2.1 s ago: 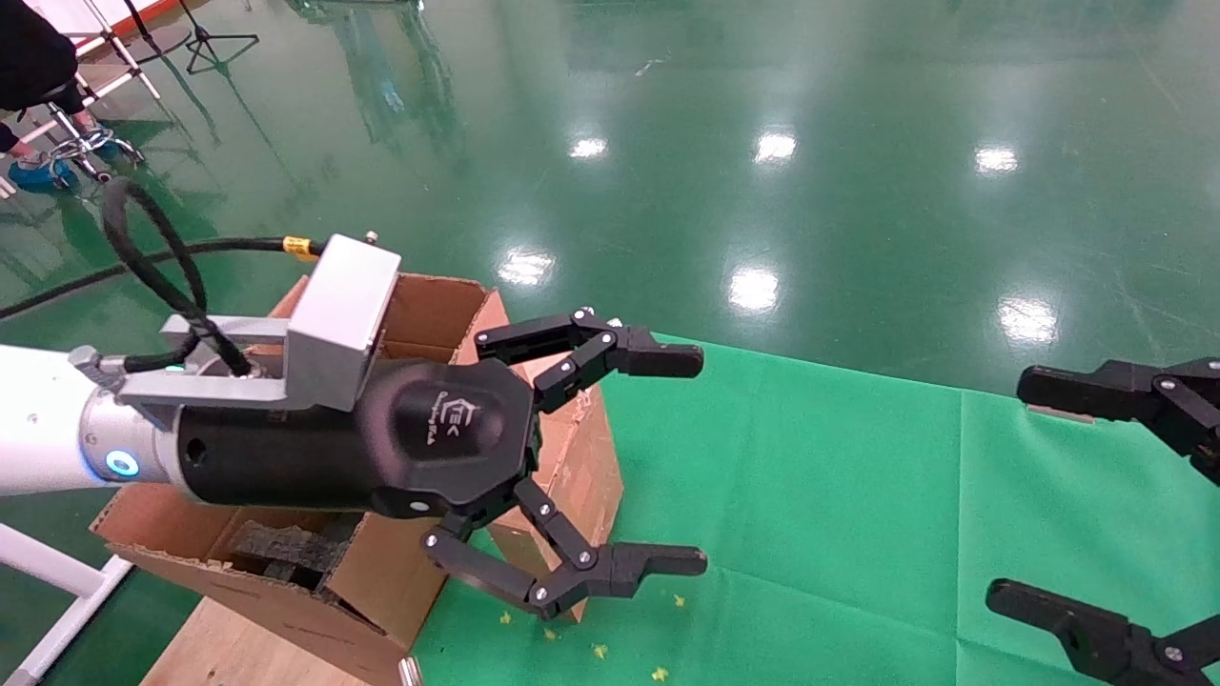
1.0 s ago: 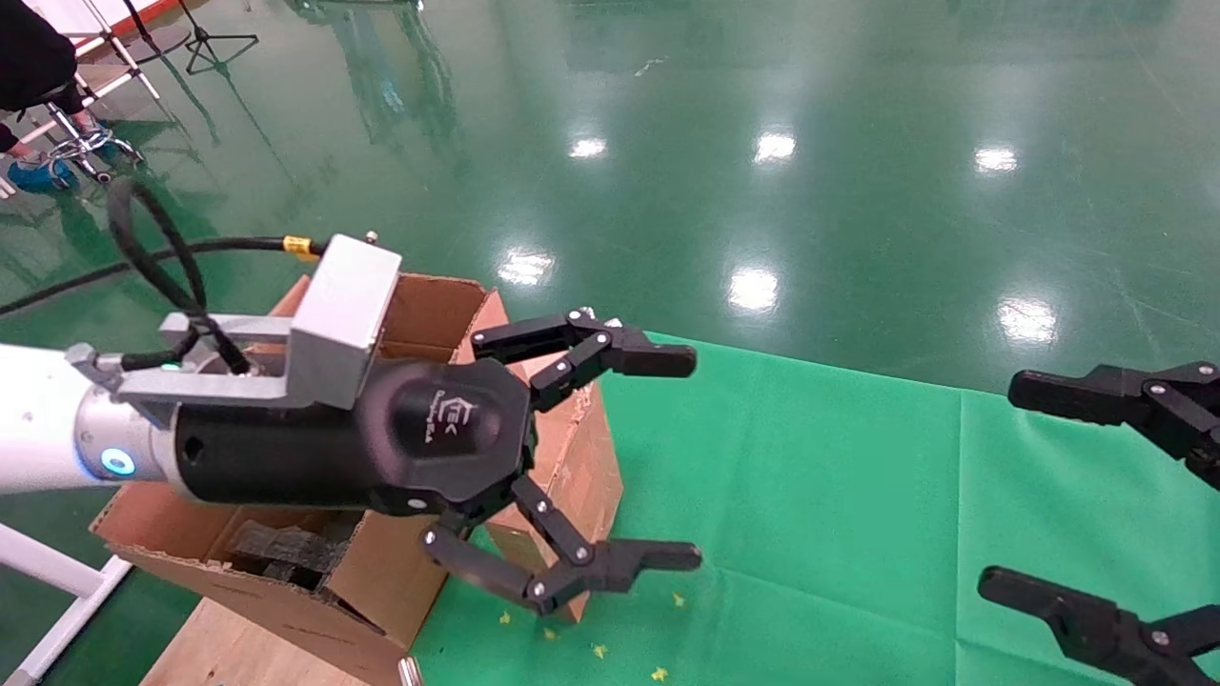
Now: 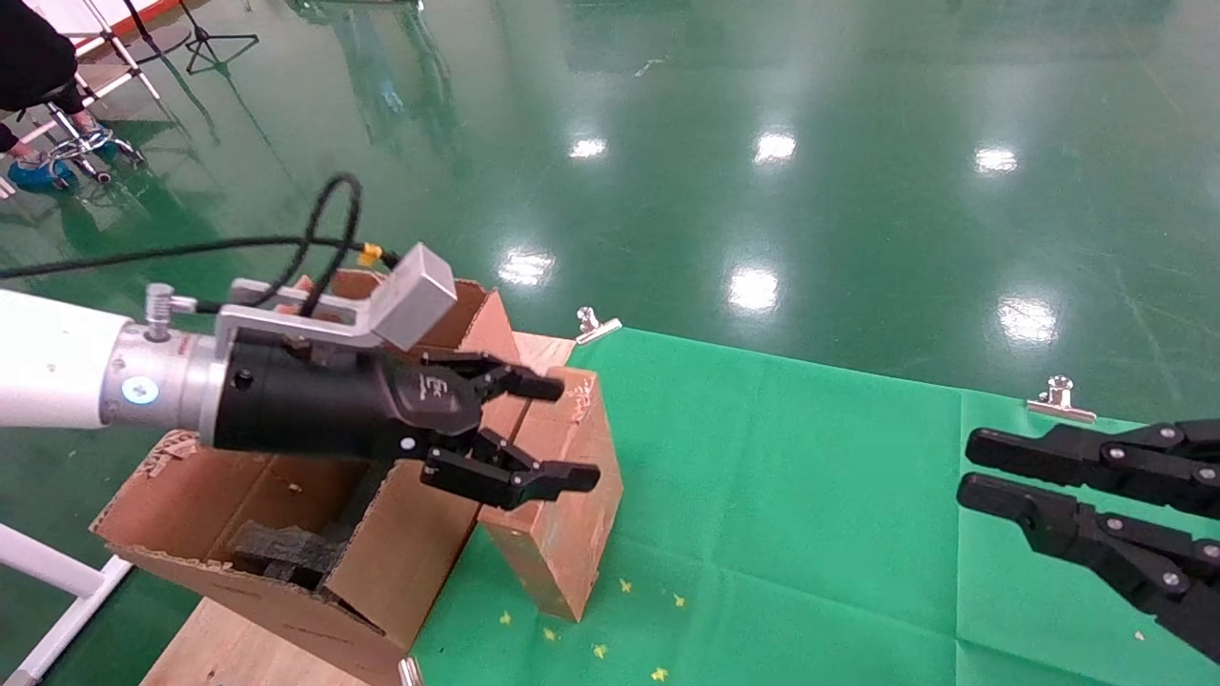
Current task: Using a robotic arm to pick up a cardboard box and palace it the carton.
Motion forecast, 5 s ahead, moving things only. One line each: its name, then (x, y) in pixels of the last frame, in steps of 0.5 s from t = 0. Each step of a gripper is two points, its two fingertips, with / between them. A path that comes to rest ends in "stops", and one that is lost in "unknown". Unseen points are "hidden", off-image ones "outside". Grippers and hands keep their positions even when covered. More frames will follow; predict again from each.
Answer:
small brown cardboard box: (555, 494) (555, 494) (555, 494) (555, 494) (557, 496) (563, 502) (535, 354) (385, 213) (281, 290) (265, 373) (268, 403)
left gripper: (562, 389)/(597, 476) (548, 420)/(587, 481) (537, 450)/(578, 493) (534, 467)/(572, 505) (534, 468)/(568, 502) (535, 477)/(558, 500) (498, 337)/(517, 345) (337, 204)/(355, 203) (246, 278)/(262, 278) (241, 358)/(256, 361) (247, 390)/(263, 394)
right gripper: (968, 446)/(959, 490) (968, 457)/(962, 480) (968, 463)/(965, 475) (969, 452)/(962, 486) (980, 424)/(964, 521) (1004, 395)/(976, 569) (1018, 384)/(987, 591) stops

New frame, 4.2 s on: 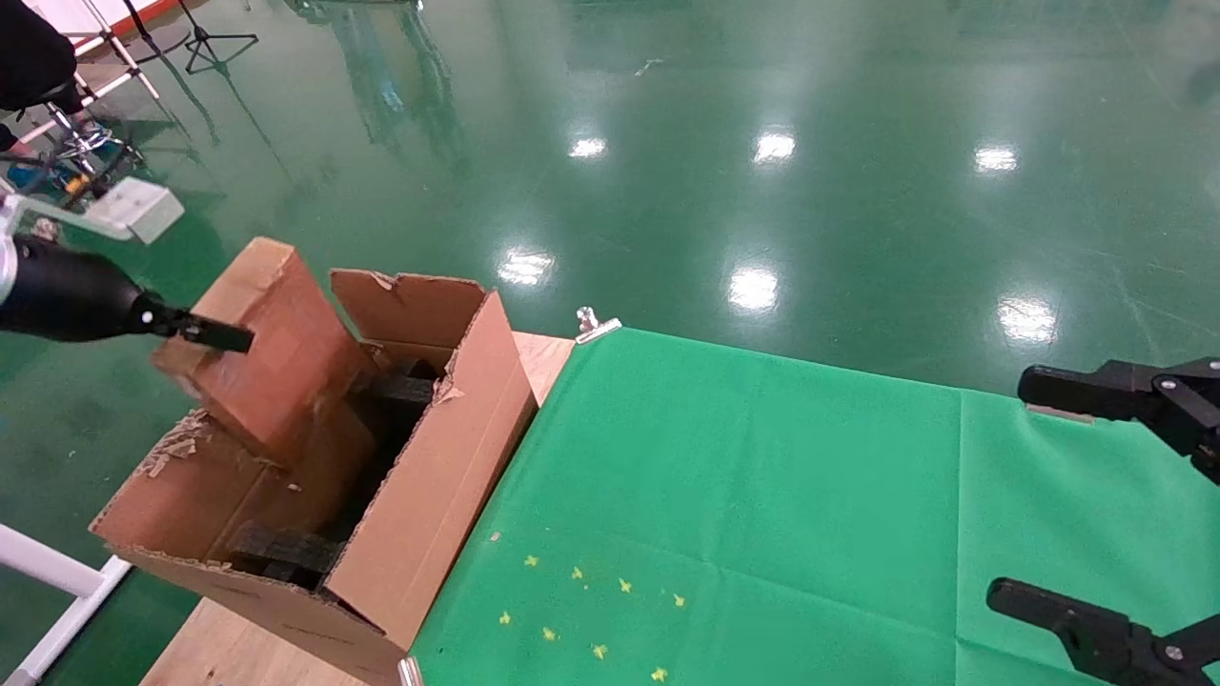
small brown cardboard box: (263, 354) (266, 385) (270, 416) (273, 442) (277, 454) (294, 467) (305, 469) (313, 474) (334, 495) (345, 507) (345, 507)
left gripper: (236, 339)/(252, 341) (243, 371)/(258, 374) (250, 403)/(265, 408) (258, 431)/(273, 436) (271, 441)/(286, 447) (292, 455)/(307, 461) (305, 459)/(322, 465) (290, 448)/(314, 454) (289, 406)/(322, 404) (326, 325)/(374, 301) (380, 281)/(433, 251)

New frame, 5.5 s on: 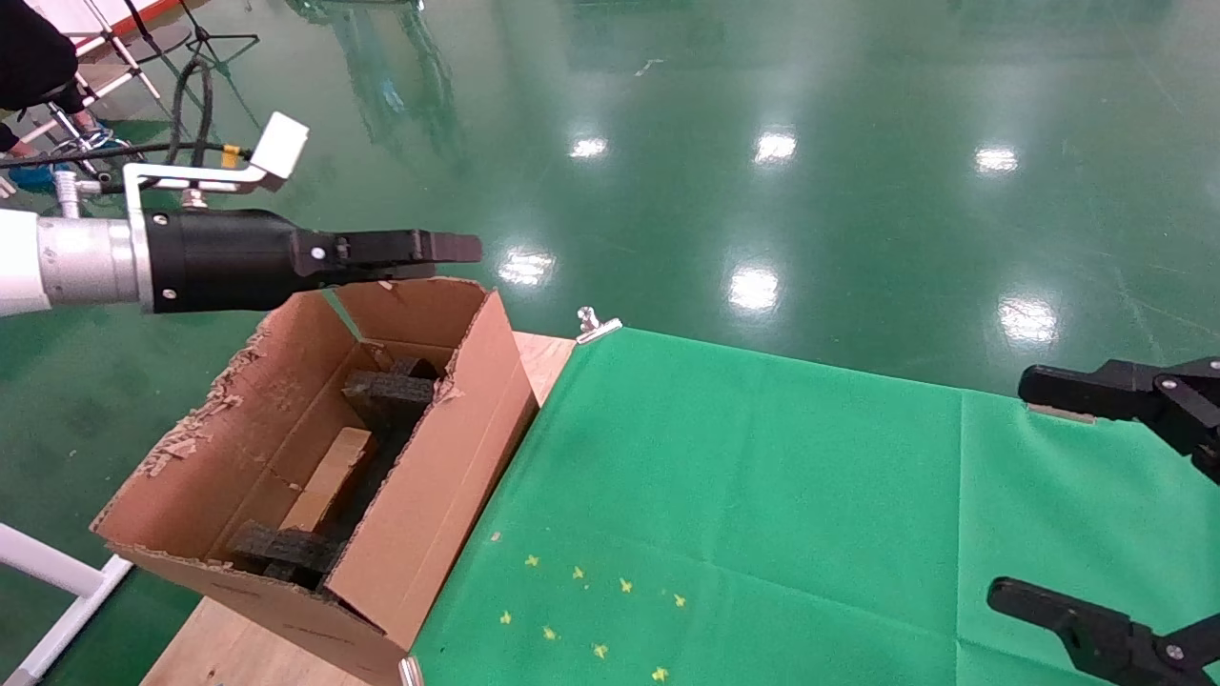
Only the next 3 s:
left gripper: (433, 269)/(480, 248) (513, 270)/(554, 301) (587, 278)/(621, 361) (636, 315)/(658, 449) (686, 351)/(695, 538) (703, 364)/(707, 568) (700, 361)/(705, 563)

